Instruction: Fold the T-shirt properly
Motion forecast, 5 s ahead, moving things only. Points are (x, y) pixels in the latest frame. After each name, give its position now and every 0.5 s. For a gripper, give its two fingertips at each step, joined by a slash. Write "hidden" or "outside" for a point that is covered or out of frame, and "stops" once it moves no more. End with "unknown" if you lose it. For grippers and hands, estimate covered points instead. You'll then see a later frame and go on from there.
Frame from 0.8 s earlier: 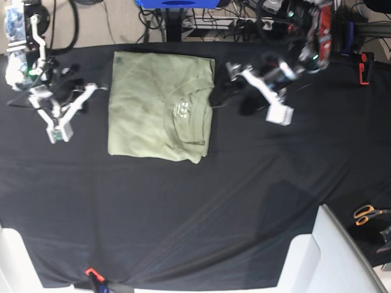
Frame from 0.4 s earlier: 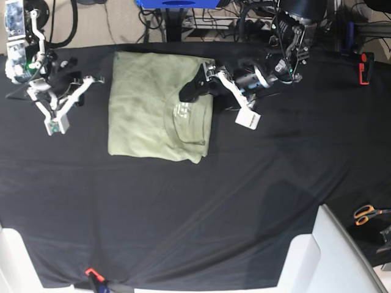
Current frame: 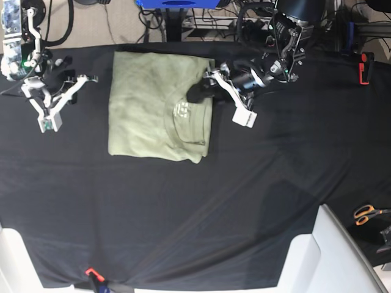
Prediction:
folded green T-shirt: (161, 106) (169, 115) (174, 124) (171, 127) (163, 123) (158, 119) (158, 117) (160, 118) (162, 120) stops
robot's left gripper: (203, 104)/(189, 100) (205, 122)/(203, 121) (211, 135)/(210, 132) (203, 157)/(203, 154) (174, 149)/(175, 146) (162, 147)/(162, 144) (166, 148)/(167, 145) (178, 149)/(178, 146) (176, 178)/(179, 144) (215, 195)/(214, 194) (274, 71)/(274, 71)
robot's right gripper: (75, 105)/(74, 105) (77, 104)/(76, 104) (82, 100)/(82, 100) (82, 102)/(82, 102) (81, 107)/(81, 107) (81, 103)/(80, 103) (71, 105)/(70, 105) (71, 105)/(70, 105) (71, 103)/(71, 103) (58, 104)/(58, 104) (45, 45)/(44, 45)

